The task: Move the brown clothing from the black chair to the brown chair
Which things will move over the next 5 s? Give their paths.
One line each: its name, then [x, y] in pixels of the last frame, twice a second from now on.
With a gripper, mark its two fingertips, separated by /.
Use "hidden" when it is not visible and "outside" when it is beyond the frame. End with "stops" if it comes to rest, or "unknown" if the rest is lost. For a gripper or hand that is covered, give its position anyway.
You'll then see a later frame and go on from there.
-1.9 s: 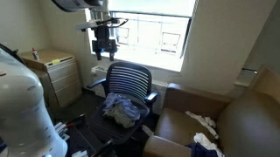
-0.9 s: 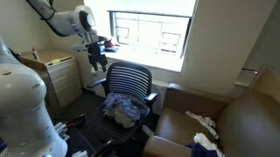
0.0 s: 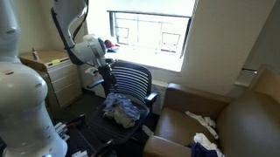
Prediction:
gripper: [116, 88]/[110, 86] [106, 96]/[102, 92] [111, 95]/[108, 90] [113, 108]/[111, 102] [115, 111]/[113, 105] [118, 123]/[115, 118] [117, 124]/[116, 121] [124, 109]/[124, 109] [130, 84]/[129, 83] [124, 104]/[123, 101] [124, 115]/[123, 110]

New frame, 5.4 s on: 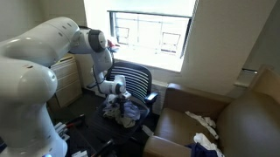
gripper: [123, 116]/[122, 111] [121, 102]/[121, 97] [112, 105]/[113, 102] [116, 114]/[115, 109] [118, 119]/[117, 114] [118, 118]/[118, 116] [119, 117]/[119, 117] [126, 97]/[126, 97] [133, 70]/[133, 70] [131, 72]/[131, 70] [124, 92]/[126, 88]

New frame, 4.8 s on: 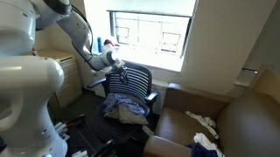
gripper: [127, 85]/[128, 82] [121, 99]/[124, 95] [121, 103]/[123, 100] [121, 109]/[124, 106] [121, 115]/[124, 110] [122, 114]/[124, 111] [122, 115]/[123, 114] [130, 109]/[130, 109] [130, 105]/[131, 103] [124, 113]/[126, 110] [123, 115]/[125, 111]

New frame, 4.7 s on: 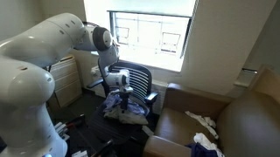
brown clothing: [126, 116] [126, 116] [126, 116] [126, 116] [129, 112] [135, 104] [145, 87] [172, 60] [181, 93] [190, 126] [194, 141]
light blue clothing: [123, 104] [123, 104] [123, 104] [123, 104] [123, 104] [124, 105] [129, 106] stops
gripper: [123, 113]/[126, 109] [122, 118]/[124, 114] [122, 118]/[124, 115] [123, 117]/[124, 117] [133, 107]/[133, 107] [144, 83]/[144, 83] [153, 59]/[153, 59] [180, 27]/[180, 27] [216, 38]/[216, 38] [204, 103]/[204, 103] [214, 142]/[214, 142]

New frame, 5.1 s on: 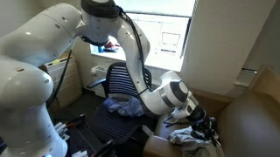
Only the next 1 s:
brown clothing: [194, 143] [196, 142] [191, 131]
gripper: [215, 143]/[216, 143] [218, 138]/[219, 138] [202, 111]/[202, 111]

